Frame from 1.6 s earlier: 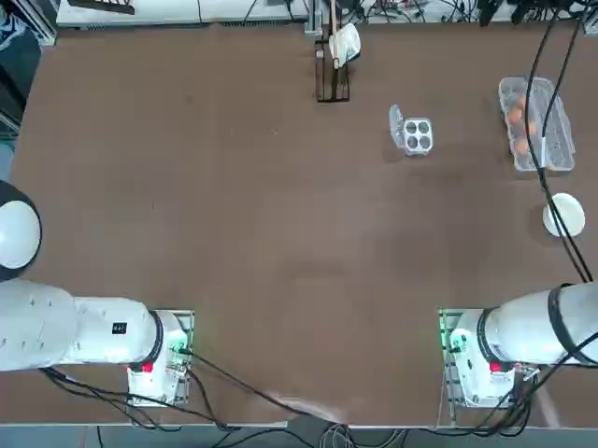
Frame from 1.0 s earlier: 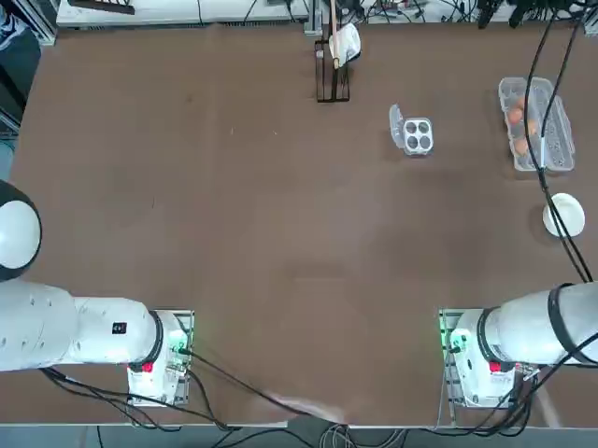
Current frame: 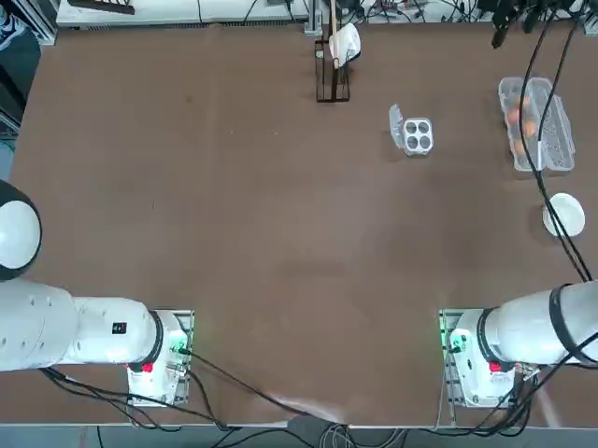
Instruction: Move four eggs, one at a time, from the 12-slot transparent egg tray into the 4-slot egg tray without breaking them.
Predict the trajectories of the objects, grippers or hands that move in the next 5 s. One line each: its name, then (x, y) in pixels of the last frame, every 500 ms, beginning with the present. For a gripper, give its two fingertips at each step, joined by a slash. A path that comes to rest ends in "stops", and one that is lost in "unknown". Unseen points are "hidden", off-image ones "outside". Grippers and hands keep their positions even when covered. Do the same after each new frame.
right gripper: (495, 47)/(527, 32) (508, 69)/(528, 49) (520, 92)/(529, 67) (531, 116)/(532, 87) (535, 133)/(533, 104) (534, 140)/(530, 112) (530, 147)/(527, 119) (527, 153)/(524, 126) (525, 156)/(522, 130) (523, 158)/(520, 134) (521, 159)/(519, 136)

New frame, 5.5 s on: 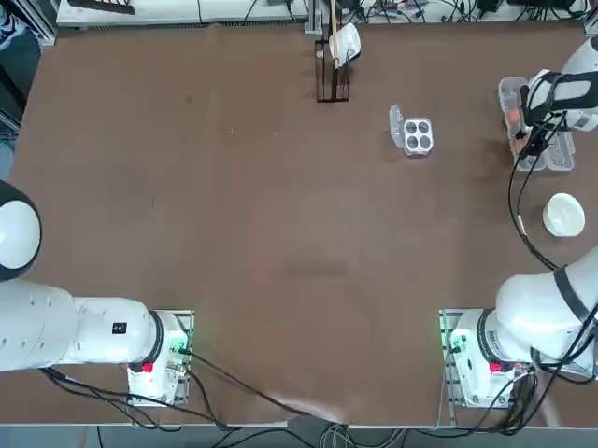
brown egg: (521, 146) (524, 144) (526, 143) (530, 124) (489, 115) (455, 117) (430, 121) (425, 126) (419, 131) (415, 137) (414, 140)
right gripper: (521, 157)/(519, 136) (525, 154)/(523, 133) (529, 151)/(527, 130) (531, 133)/(530, 112) (488, 124)/(491, 106) (451, 125)/(455, 109) (424, 129)/(427, 113) (419, 134)/(421, 118) (413, 138)/(416, 123) stops

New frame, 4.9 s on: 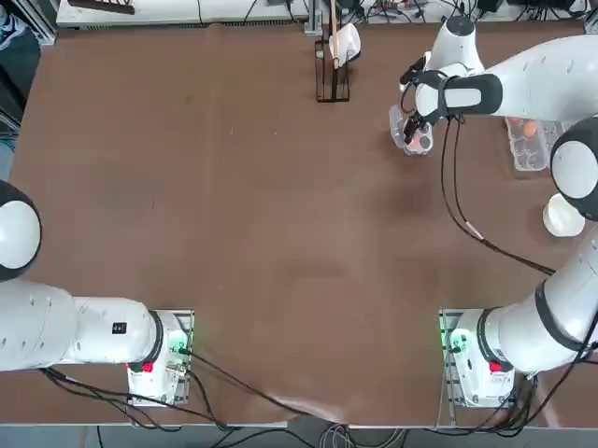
right gripper: (407, 143)/(408, 128) (426, 128)/(428, 114) (459, 115)/(462, 101) (480, 115)/(482, 97) (502, 116)/(501, 93) (515, 117)/(512, 91) (519, 121)/(515, 96) (516, 126)/(512, 103) (518, 128)/(514, 105) stops

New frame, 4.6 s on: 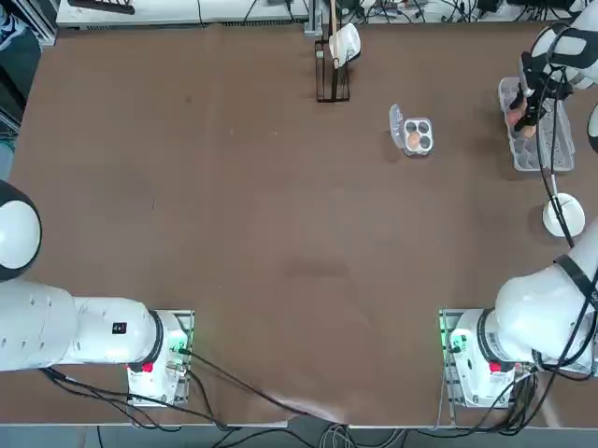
brown egg: (515, 116) (515, 116) (515, 116) (515, 115) (517, 111) (524, 97) (506, 85) (477, 86) (440, 87) (420, 97) (419, 111)
right gripper: (517, 130)/(512, 107) (515, 129)/(511, 108) (513, 128)/(509, 108) (513, 126)/(509, 108) (517, 121)/(512, 104) (524, 106)/(520, 89) (504, 92)/(505, 77) (470, 91)/(477, 77) (431, 89)/(441, 77) (411, 100)/(426, 91) (410, 114)/(425, 105)

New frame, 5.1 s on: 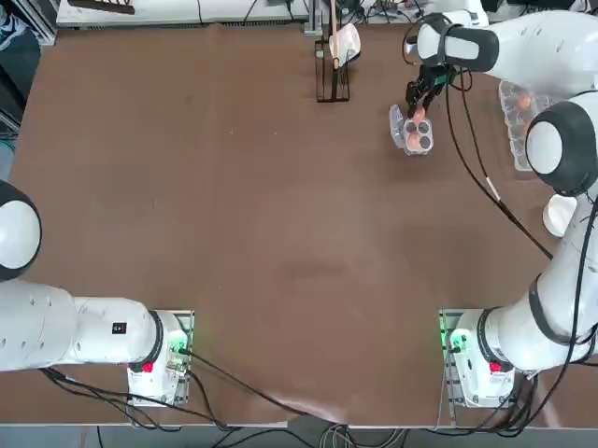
brown egg: (419, 115) (417, 119) (415, 122) stops
right gripper: (410, 117)/(425, 108) (409, 122)/(424, 114) (407, 125)/(422, 116) (406, 124)/(424, 116) (410, 120)/(430, 112) (433, 103)/(451, 91) (478, 103)/(489, 84) (503, 114)/(507, 92) (520, 124)/(519, 99) (529, 133)/(524, 107) (532, 137)/(526, 112)

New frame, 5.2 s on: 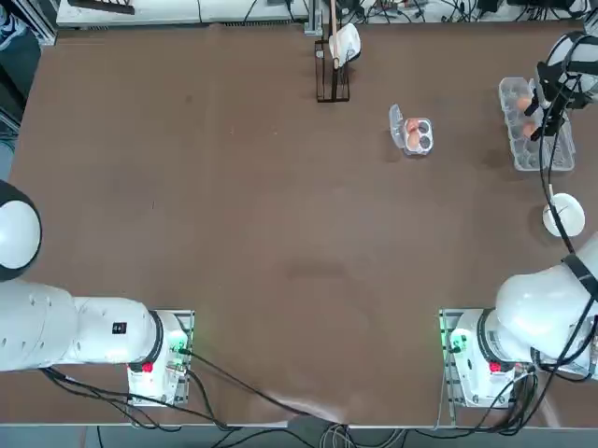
brown egg: (529, 129) (529, 129) (529, 129) (530, 128) (536, 123) (537, 111) (521, 101) (493, 101) (459, 105) (444, 120) (438, 124)
right gripper: (534, 139)/(527, 115) (532, 142)/(526, 119) (530, 141)/(524, 121) (531, 139)/(526, 120) (536, 134)/(532, 115) (538, 122)/(534, 102) (520, 110)/(520, 92) (488, 106)/(493, 92) (451, 113)/(456, 97) (437, 129)/(441, 113) (432, 133)/(436, 117)

